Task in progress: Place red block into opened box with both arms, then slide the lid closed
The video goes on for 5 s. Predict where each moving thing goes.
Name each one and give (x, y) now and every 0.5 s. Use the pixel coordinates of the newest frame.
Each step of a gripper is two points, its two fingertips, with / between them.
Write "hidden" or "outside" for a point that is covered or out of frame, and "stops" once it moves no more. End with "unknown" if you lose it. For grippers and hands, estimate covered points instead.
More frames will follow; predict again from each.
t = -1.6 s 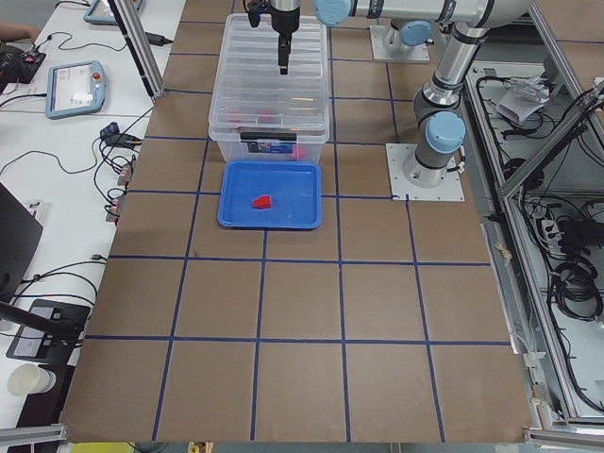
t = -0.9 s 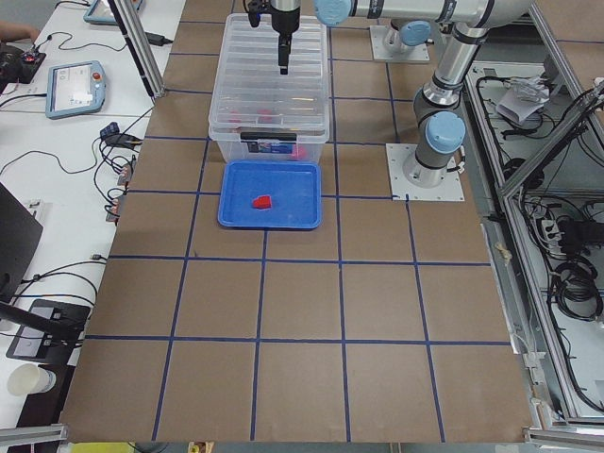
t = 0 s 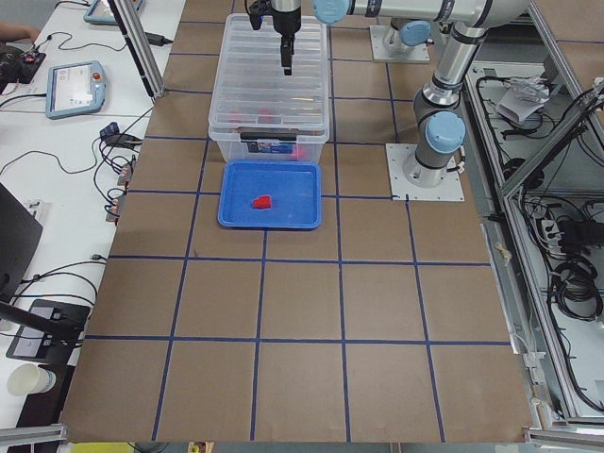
red block: (262, 202) (262, 202) (262, 202) (262, 202) (262, 202) (262, 202) (262, 202) (262, 202) (261, 197) (255, 171) (250, 146)
clear ribbed plastic lid: (273, 72) (273, 63) (274, 53) (275, 45) (275, 39) stops
robot's left gripper: (288, 76)/(290, 57) (288, 76)/(290, 57) (288, 76)/(290, 57) (282, 75)/(284, 56) (278, 107)/(276, 85) (267, 158)/(265, 134) (260, 196)/(259, 173) (266, 206)/(263, 185) (267, 211)/(264, 192) (265, 204)/(264, 196) (256, 170)/(255, 162)
robot's right gripper: (270, 10)/outside (269, 22)/(271, 8) (270, 16)/(271, 1) (270, 5)/outside outside outside outside outside stops

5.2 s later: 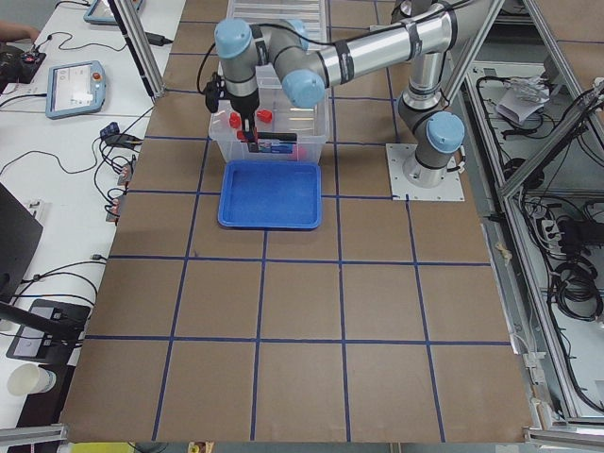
red block: (247, 136) (257, 101) (261, 106) (263, 118) (265, 131) hidden hidden hidden hidden hidden hidden
clear ribbed plastic lid: (275, 35) (275, 35) (275, 35) (275, 35) (275, 35) (275, 35) (275, 35) (275, 35) (275, 36) (274, 44) (274, 51)
robot's left gripper: (253, 140)/(252, 131) (262, 100)/(262, 93) (267, 119)/(267, 111) (267, 129)/(267, 122) (271, 138)/(271, 131) (270, 139)/(269, 129) (259, 112)/(260, 92) (270, 67)/(272, 48) (271, 56)/(274, 37) (266, 54)/(269, 36) (273, 59)/(275, 41)
robot's right gripper: outside outside outside outside outside outside outside outside outside outside (280, 7)/outside

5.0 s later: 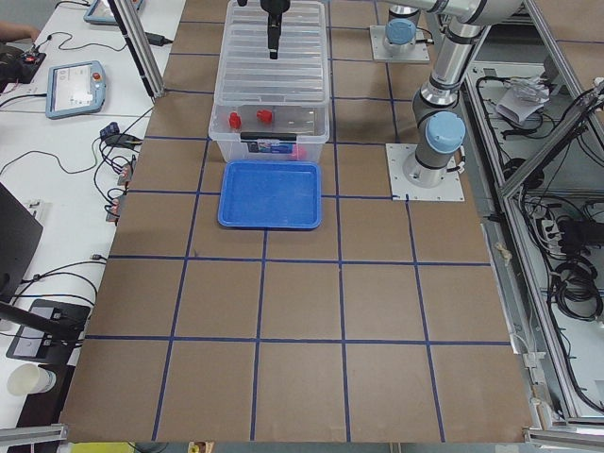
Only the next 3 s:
clear ribbed plastic lid: (274, 52) (273, 61) (273, 71) stops
robot's right gripper: (279, 8)/outside (276, 19)/(278, 9) (273, 15)/(275, 4) outside stops

